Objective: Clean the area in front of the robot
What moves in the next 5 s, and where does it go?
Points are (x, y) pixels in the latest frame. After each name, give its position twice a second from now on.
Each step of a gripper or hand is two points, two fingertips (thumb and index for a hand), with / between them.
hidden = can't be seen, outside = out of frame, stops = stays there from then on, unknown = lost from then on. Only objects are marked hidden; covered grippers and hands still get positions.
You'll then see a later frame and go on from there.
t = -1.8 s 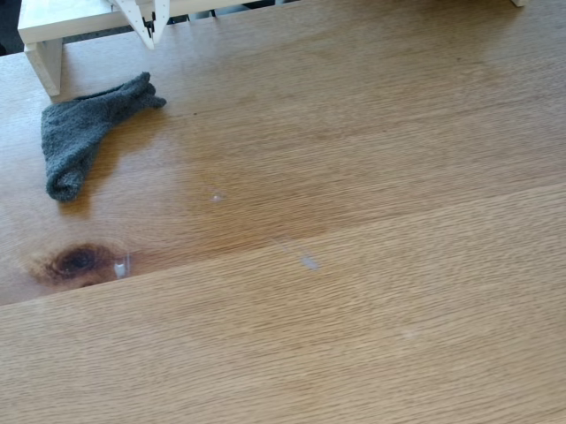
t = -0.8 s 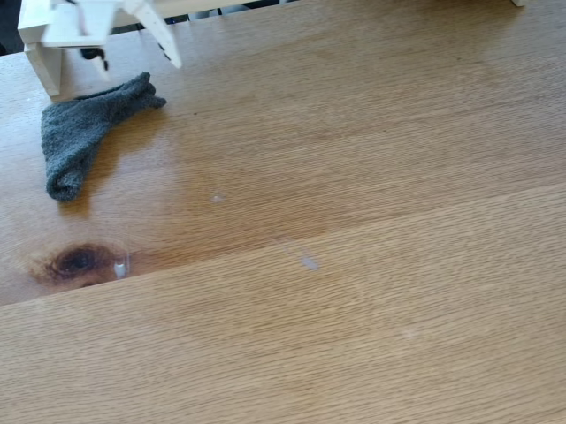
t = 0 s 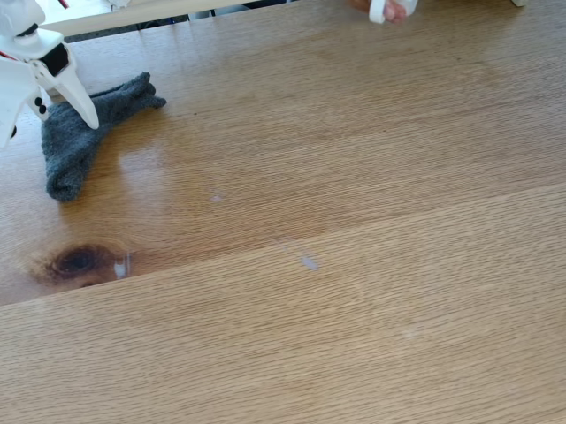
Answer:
dark gray sock: (88, 129) (94, 128) (203, 109) (321, 99) (351, 164) (340, 230) (321, 249) (328, 225) (334, 202) (293, 178) (252, 165)
white robot gripper: (46, 119)/(96, 128) (56, 124)/(84, 127) (170, 111)/(191, 100) (292, 107)/(310, 83) (319, 176)/(337, 153) (303, 240)/(325, 220) (285, 254)/(309, 238) (297, 227)/(320, 211) (310, 201)/(332, 185) (264, 178)/(287, 165) (219, 167)/(243, 157)
human hand: (402, 11)/(395, 20) outside outside outside outside outside (564, 66)/(564, 103) outside outside outside outside

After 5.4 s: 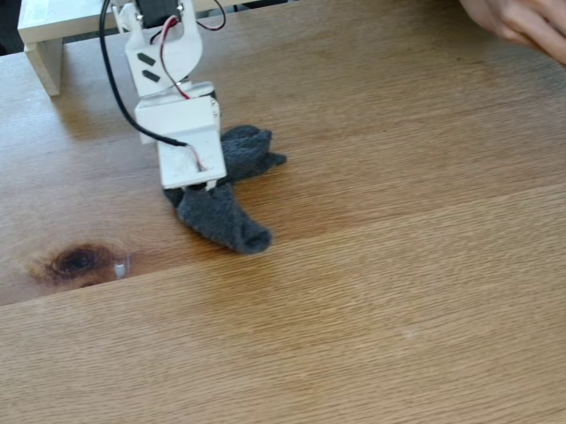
dark gray sock: (223, 189) (204, 184) (284, 156) (250, 194) (183, 250) (99, 234) (117, 201) (101, 160) (31, 126) (37, 130) (37, 130)
white robot gripper: (184, 194)/(210, 189) (167, 187)/(195, 182) (249, 158)/(273, 143) (214, 198)/(239, 186) (145, 257)/(172, 251) (57, 234)/(86, 233) (77, 203)/(105, 200) (69, 161)/(88, 157) (0, 114)/(24, 116) (27, 107)/(62, 108) (130, 61)/(139, 59)
human hand: (564, 37)/(564, 65) outside outside outside (496, 64)/(495, 90) (503, 23)/(494, 38) outside outside outside outside outside

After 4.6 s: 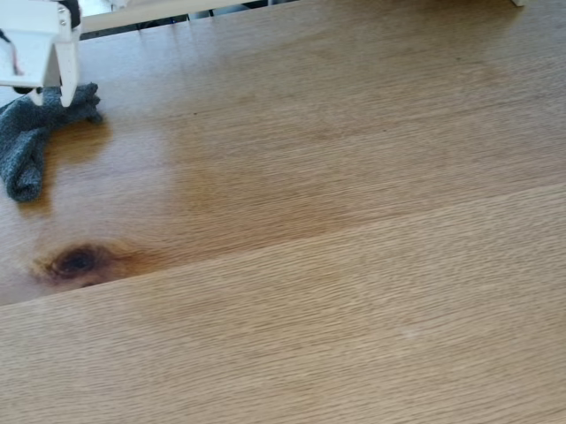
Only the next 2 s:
white robot gripper: (40, 105)/(66, 106) (152, 50)/(157, 47) outside (146, 47)/(150, 43) (159, 46)/(172, 41)

